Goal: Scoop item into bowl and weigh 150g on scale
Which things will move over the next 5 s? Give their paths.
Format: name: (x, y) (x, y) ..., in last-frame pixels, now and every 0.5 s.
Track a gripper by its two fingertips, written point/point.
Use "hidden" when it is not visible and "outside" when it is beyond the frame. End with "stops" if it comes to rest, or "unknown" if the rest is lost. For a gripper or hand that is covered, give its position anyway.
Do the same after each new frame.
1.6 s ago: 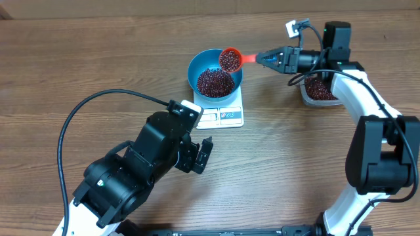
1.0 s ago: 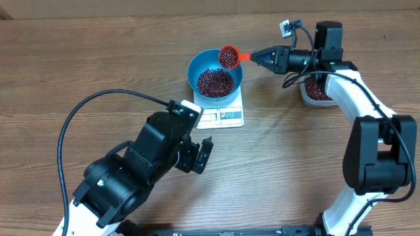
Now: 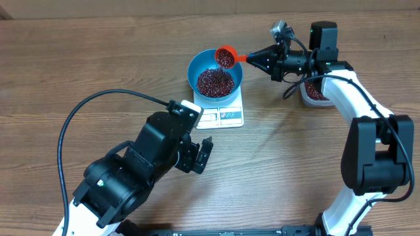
red scoop with blue handle: (237, 58) (237, 57) (237, 57) (237, 57) (237, 57) (237, 57) (237, 57) (237, 56) (257, 59) (291, 64) (324, 69)
robot's right gripper: (252, 57)/(252, 57) (252, 57)/(252, 57) (252, 57)/(252, 57) (252, 57)/(252, 57) (252, 57)/(252, 57) (252, 58)/(252, 58) (252, 58)/(252, 58) (252, 58)/(252, 58) (270, 50)/(270, 50) (313, 48)/(313, 48) (331, 70)/(331, 70)

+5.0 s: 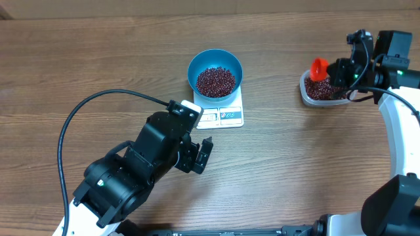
red scoop with blue handle: (324, 69) (329, 80) (334, 90) (331, 91) (326, 89) (323, 88) (322, 88) (324, 88) stops
robot's right gripper: (331, 70)/(331, 70) (348, 85)/(348, 85) (345, 91)/(345, 91) (336, 89)/(336, 89) (325, 88)/(325, 88) (322, 85)/(322, 85) (321, 86)/(321, 86) (328, 86)/(328, 86) (329, 86)/(329, 86) (334, 88)/(334, 88) (334, 88)/(334, 88)

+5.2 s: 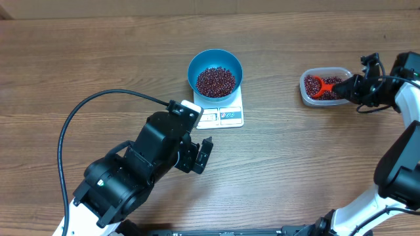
red scoop with blue handle: (326, 87) (329, 87) (331, 85) (332, 82) (332, 78) (309, 71) (274, 68) (246, 69) (234, 70) stops
robot's right gripper: (336, 89)/(336, 89) (342, 89)/(342, 89) (341, 87)/(341, 87) (347, 86)/(347, 86) (347, 83)/(347, 83) (326, 75)/(326, 75) (289, 69)/(289, 69) (258, 66)/(258, 66) (249, 67)/(249, 67) stops

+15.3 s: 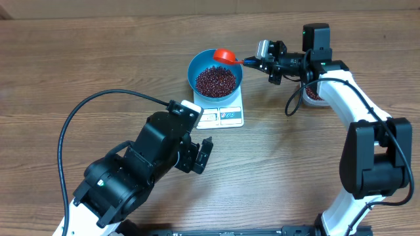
red scoop with blue handle: (234, 59) (234, 60) (234, 58) (266, 48) (307, 50) (339, 69) (336, 81) (329, 91) (326, 92) stops
robot's right gripper: (249, 60)/(249, 60) (249, 61)/(249, 61) (249, 59)/(249, 59) (263, 51)/(263, 51) (328, 52)/(328, 52) (348, 69)/(348, 69) (343, 83)/(343, 83) (335, 90)/(339, 94) (331, 90)/(345, 105) (324, 100)/(345, 120) (319, 99)/(347, 108)

